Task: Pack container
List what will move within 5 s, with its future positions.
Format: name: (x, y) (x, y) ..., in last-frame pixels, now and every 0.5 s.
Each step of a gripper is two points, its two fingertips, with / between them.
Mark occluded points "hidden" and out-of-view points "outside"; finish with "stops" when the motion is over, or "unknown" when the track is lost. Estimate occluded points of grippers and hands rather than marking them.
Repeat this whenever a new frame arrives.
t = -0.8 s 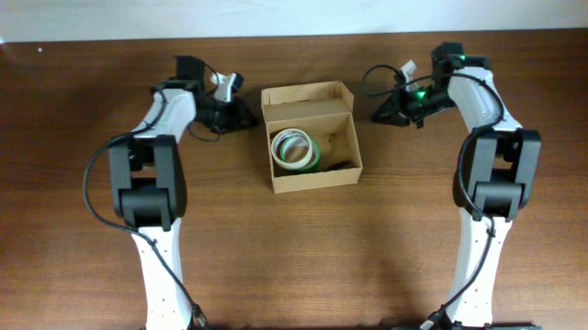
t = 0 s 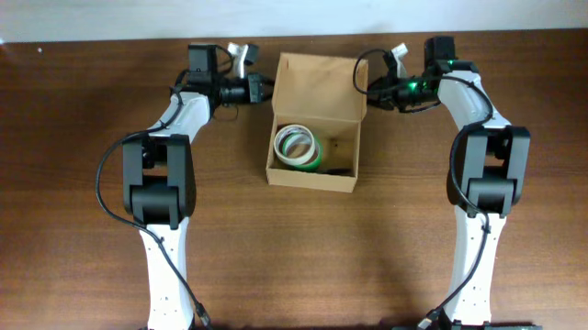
cardboard box with hinged lid: (317, 123) (318, 119) (313, 152) stops
robot's left gripper: (283, 86)/(283, 86) (281, 77)/(281, 77) (267, 87)/(267, 87) (257, 120)/(257, 120) (276, 145)/(276, 145) (275, 163)/(275, 163) (209, 73)/(213, 74) (107, 63)/(140, 62) (61, 70)/(143, 65) stops
robot's right gripper: (356, 96)/(356, 96) (353, 93)/(354, 93) (339, 99)/(339, 99) (358, 122)/(358, 122) (355, 160)/(355, 160) (353, 166)/(353, 166) (396, 80)/(396, 80) (502, 54)/(508, 53) (476, 63)/(553, 53) (491, 68)/(574, 61) (470, 158)/(539, 153)

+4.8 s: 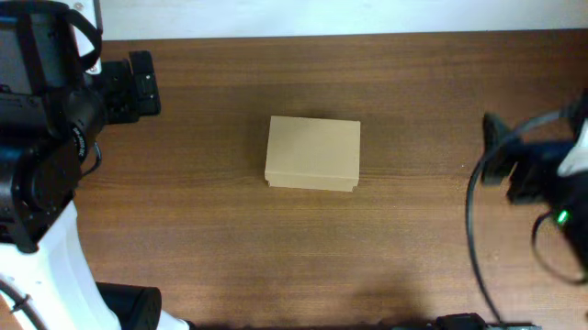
robot's left gripper: (61, 71)/(142, 66) (61, 71)/(142, 66) (61, 71)/(142, 66) (61, 71)/(142, 66) (61, 71)/(142, 66) (49, 110)/(129, 97) (118, 192)/(175, 181) (131, 216)/(181, 203) (124, 218)/(173, 203) stops
robot's right gripper: (488, 113)/(567, 107) (450, 187)/(508, 186) (440, 200)/(491, 203) (432, 208)/(481, 211) stops

